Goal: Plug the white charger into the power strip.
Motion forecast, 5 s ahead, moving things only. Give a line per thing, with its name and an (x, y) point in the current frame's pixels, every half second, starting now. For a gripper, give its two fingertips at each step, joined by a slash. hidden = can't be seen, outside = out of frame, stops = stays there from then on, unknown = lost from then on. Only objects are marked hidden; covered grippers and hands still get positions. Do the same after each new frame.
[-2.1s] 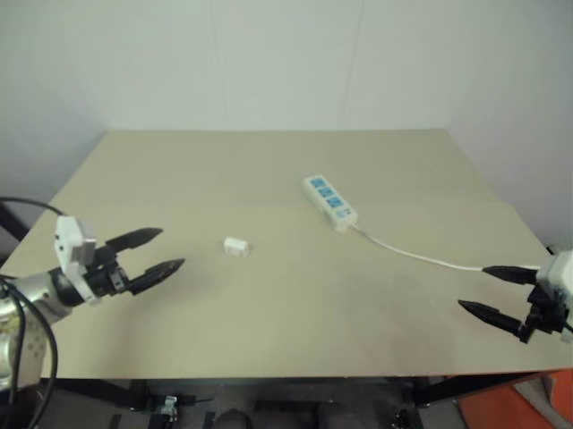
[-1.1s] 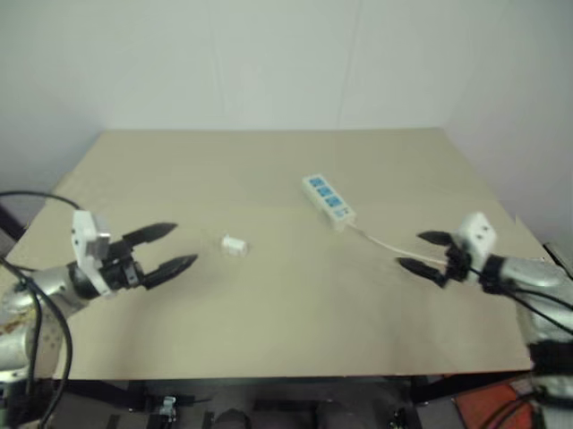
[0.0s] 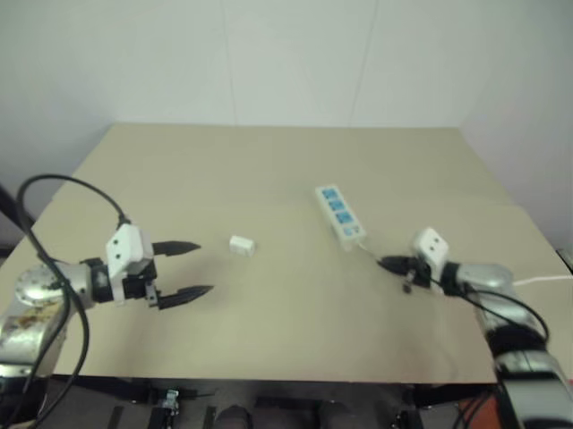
white power strip with blue sockets: (340, 217) (338, 248) (338, 248) (338, 248) (338, 248) (336, 248) (337, 265) (337, 279) (332, 278) stops
left gripper: (201, 246)/(214, 286) (208, 240)/(218, 280) (197, 240)/(207, 279) (197, 239)/(208, 278) (197, 238)/(208, 277) (199, 240)/(210, 279) (231, 220)/(233, 257) (255, 207)/(250, 243) (250, 231)/(248, 260) (242, 234)/(238, 260) (237, 239)/(234, 262)
right gripper: (380, 258)/(376, 262) (394, 273)/(378, 294) (384, 253)/(357, 273) (370, 259)/(343, 276) (365, 260)/(338, 273) (360, 257)/(333, 269) (367, 269)/(347, 290) (372, 278)/(357, 306) (366, 275)/(352, 305) stops

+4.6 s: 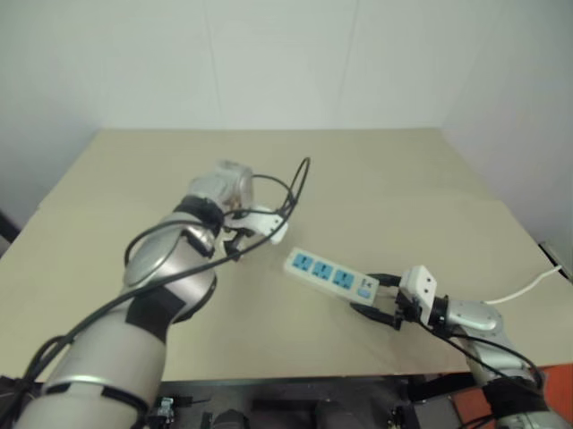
white power strip with blue sockets: (331, 277) (330, 276) (329, 276) (311, 287) (289, 294) (277, 294) (275, 294) stops
white charger: (236, 247) (233, 247) (232, 245) (258, 224) (282, 226) (288, 258) (287, 282) (289, 284) (288, 286) stops
left gripper: (241, 235)/(237, 261) (236, 240)/(233, 262) (235, 241)/(233, 257) (266, 214)/(267, 230) (292, 211)/(295, 227) (296, 241)/(301, 257) (296, 267)/(300, 283) (298, 269)/(302, 285) (297, 272)/(300, 287) (297, 274)/(299, 289) (295, 276)/(297, 292)
right gripper: (364, 275)/(349, 304) (364, 275)/(349, 304) (364, 274)/(348, 303) (345, 279)/(335, 311) (322, 280)/(317, 315) (310, 278)/(306, 312) (308, 278)/(304, 312) stops

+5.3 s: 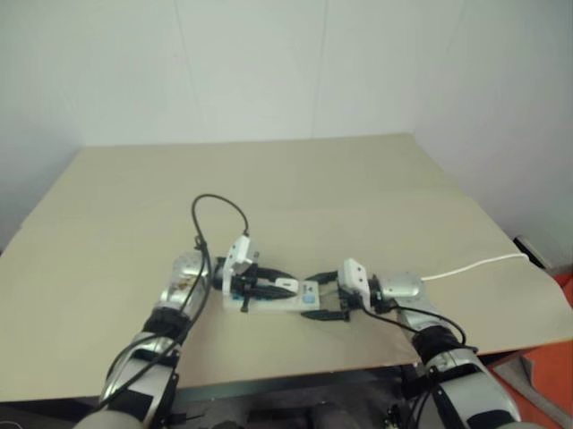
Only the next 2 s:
white power strip with blue sockets: (271, 296) (270, 297) (276, 297) (293, 299) (294, 299)
white charger: (286, 290) (286, 291) (292, 292) (310, 294) (311, 293)
left gripper: (295, 278)/(297, 294) (287, 280)/(293, 307) (269, 258)/(270, 292) (205, 249)/(214, 286) (184, 247)/(197, 282)
right gripper: (304, 280)/(300, 314) (303, 281)/(299, 315) (310, 282)/(305, 321) (365, 280)/(368, 324) (403, 286)/(402, 332)

